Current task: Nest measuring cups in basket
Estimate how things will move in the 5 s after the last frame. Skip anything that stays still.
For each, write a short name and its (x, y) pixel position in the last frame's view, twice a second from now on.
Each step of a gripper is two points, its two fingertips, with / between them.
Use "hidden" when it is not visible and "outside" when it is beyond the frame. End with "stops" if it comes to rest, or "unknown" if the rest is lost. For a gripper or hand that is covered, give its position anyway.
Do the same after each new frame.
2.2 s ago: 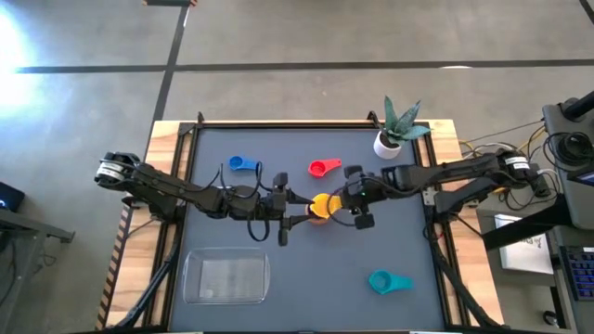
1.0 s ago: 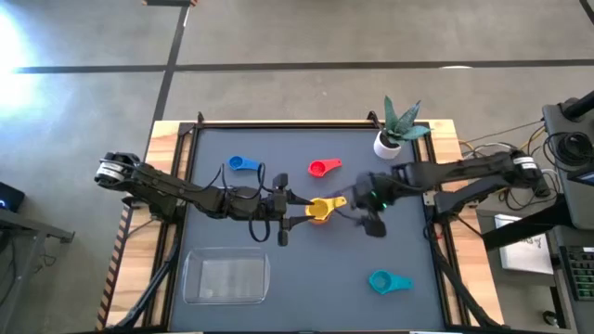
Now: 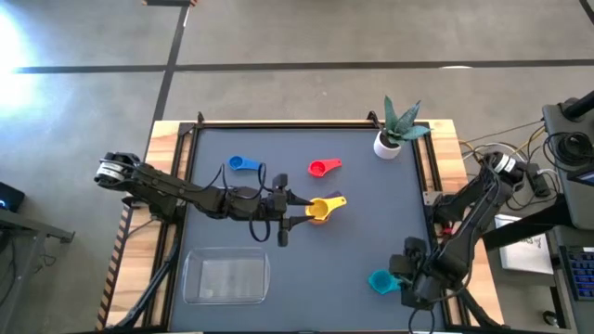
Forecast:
teal measuring cup: (389, 282) (389, 282) (389, 282) (379, 276) (361, 263) (354, 253) (353, 251) (353, 250) (352, 245) (342, 223) (332, 210)
robot's right gripper: (401, 286)/(402, 269) (399, 296)/(400, 271) (399, 293)/(399, 274) (391, 280)/(391, 272) (370, 253)/(370, 253) (368, 250)/(368, 247) (355, 256)/(354, 244) (349, 255)/(347, 244) (349, 251)/(348, 249) (340, 228)/(340, 227) (328, 213)/(328, 213)

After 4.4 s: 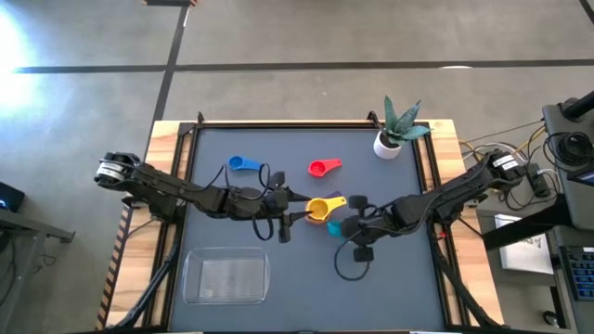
teal measuring cup: (344, 225) (334, 213) (328, 207) stops
red measuring cup: (324, 167) (324, 167) (324, 167) (324, 167) (324, 167) (324, 167) (324, 167) (320, 164) (319, 163) (321, 165) (326, 185)
robot's left gripper: (312, 201)/(313, 211) (310, 198)/(312, 209) (310, 199)/(312, 209) (309, 199)/(311, 210) (305, 202)/(306, 212) (301, 188)/(303, 198) (302, 190)/(304, 200) (302, 190)/(304, 200) (302, 190)/(304, 200) (302, 190)/(304, 200) (292, 185)/(294, 196)
robot's right gripper: (343, 232)/(343, 232) (328, 214)/(328, 214) (323, 216)/(323, 215) (327, 216)/(324, 207) (338, 172)/(338, 160) (330, 171)/(328, 157) (327, 168)/(324, 153) (329, 170)/(326, 157) (328, 165)/(327, 158) (329, 158)/(329, 152) (335, 193)/(333, 185)

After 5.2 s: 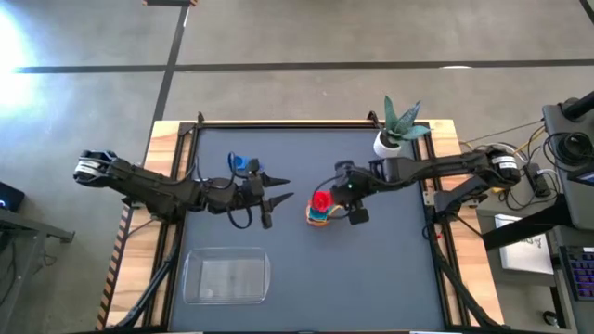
blue measuring cup: (244, 164) (244, 164) (244, 164) hidden (244, 164) (244, 164) (252, 166) (289, 177) (327, 187) (335, 197) (335, 205)
robot's left gripper: (291, 183)/(293, 193) (291, 182)/(294, 192) (291, 182)/(294, 192) (255, 155)/(260, 163) (232, 149)/(238, 153) (232, 157)/(237, 162) (235, 161)/(238, 162) (256, 165)/(256, 165) (304, 181)/(304, 181) (323, 199)/(323, 199) (319, 202)/(319, 202)
robot's right gripper: (337, 201)/(335, 193) (337, 205)/(334, 197) (337, 205)/(332, 193) (347, 198)/(346, 185) (352, 200)/(350, 189) (351, 201)/(350, 189) (351, 201)/(350, 189) (353, 193)/(353, 182) (368, 174)/(369, 161) (387, 167)/(390, 154) (389, 170)/(392, 157)

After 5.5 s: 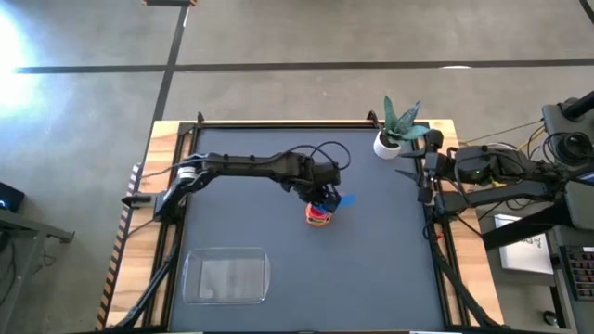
robot's left gripper: (319, 202)/(319, 202) (317, 204)/(317, 204) (316, 207)/(316, 207) (312, 207)/(318, 209) (310, 168)/(318, 174) (311, 176)/(315, 182) (305, 185)/(307, 190) (303, 187)/(305, 192) stops
robot's right gripper: (389, 172)/(391, 160) (388, 172)/(390, 159) (388, 172)/(390, 159) (388, 172)/(390, 160) (369, 198)/(366, 186) (351, 211)/(346, 201) (345, 205)/(338, 189) (331, 207)/(323, 188) (334, 211)/(325, 194) (332, 206)/(327, 196) (333, 206)/(330, 200)

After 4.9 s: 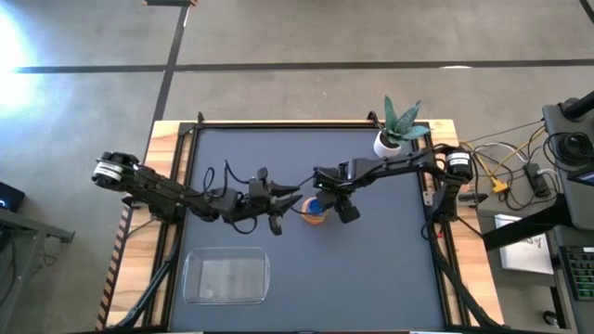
yellow measuring cup: (320, 209) (320, 211) (318, 213) (316, 214) (305, 223) (298, 226) (297, 226) (295, 229) (295, 229) (291, 230) (289, 232)
teal measuring cup: (321, 207) (320, 209) (319, 211) (317, 212) (307, 221) (300, 225) (299, 225) (297, 227) (297, 227) (293, 228) (291, 230)
red measuring cup: (322, 205) (321, 207) (320, 209) (318, 212) (309, 220) (302, 223) (301, 223) (299, 225) (298, 225) (295, 226) (293, 228)
blue measuring cup: (323, 203) (322, 205) (321, 207) (320, 210) (312, 218) (304, 221) (303, 221) (302, 224) (301, 224) (298, 224) (296, 226)
orange measuring cup: (319, 211) (319, 213) (317, 214) (315, 216) (303, 225) (295, 228) (294, 228) (292, 231) (292, 231) (289, 232) (286, 234)
purple measuring cup: (320, 209) (320, 211) (318, 214) (316, 215) (304, 224) (297, 227) (296, 227) (294, 230) (294, 230) (290, 231) (288, 233)
robot's left gripper: (301, 189)/(303, 195) (301, 190)/(302, 195) (301, 189)/(302, 195) (293, 193)/(294, 199) (261, 197)/(263, 202) (243, 221)/(244, 225) (243, 223)/(243, 227) (235, 236)/(236, 241) (234, 242)/(235, 253) (232, 241)/(233, 251) (233, 245)/(233, 247)
robot's right gripper: (333, 206)/(330, 200) (333, 210)/(329, 201) (332, 209)/(329, 203) (331, 213)/(329, 206) (321, 223)/(320, 216) (311, 230)/(311, 222) (310, 230)/(310, 223) (309, 233)/(308, 226) (308, 233)/(308, 226) (305, 234)/(305, 226) (302, 237)/(301, 229)

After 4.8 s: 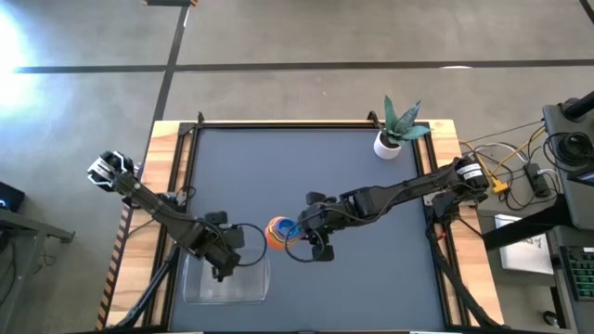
yellow measuring cup: (289, 232) (290, 232) (287, 233) (281, 235) (260, 248) (254, 256) stops
teal measuring cup: (291, 230) (291, 230) (289, 232) (283, 233) (261, 246) (254, 254) stops
red measuring cup: (292, 228) (293, 228) (291, 230) (285, 232) (262, 245) (254, 252) (254, 256) stops
blue measuring cup: (295, 226) (296, 226) (295, 228) (289, 230) (265, 242) (255, 250) (254, 254) (258, 255) stops
orange measuring cup: (286, 234) (287, 234) (284, 235) (278, 237) (258, 250) (253, 258) stops
purple measuring cup: (288, 233) (289, 233) (286, 234) (280, 236) (259, 249) (253, 257) stops
clear plastic container: (226, 276) (245, 273) (254, 260) stops
robot's left gripper: (231, 244)/(232, 250) (242, 245)/(242, 245) (255, 232)/(255, 234) (248, 218)/(251, 228) (238, 208)/(241, 219) (236, 209)/(239, 220) (234, 212)/(236, 222) (230, 214)/(231, 225) (208, 200)/(209, 209) (207, 237)/(206, 239) (227, 207)/(227, 207)
robot's right gripper: (301, 236)/(300, 228) (303, 237)/(302, 229) (300, 238)/(299, 230) (295, 239)/(294, 231) (276, 250)/(275, 242) (267, 256)/(267, 248) (268, 256)/(267, 246) (271, 259)/(268, 243) (295, 242)/(292, 227) (350, 236)/(347, 229) (383, 224)/(383, 224)

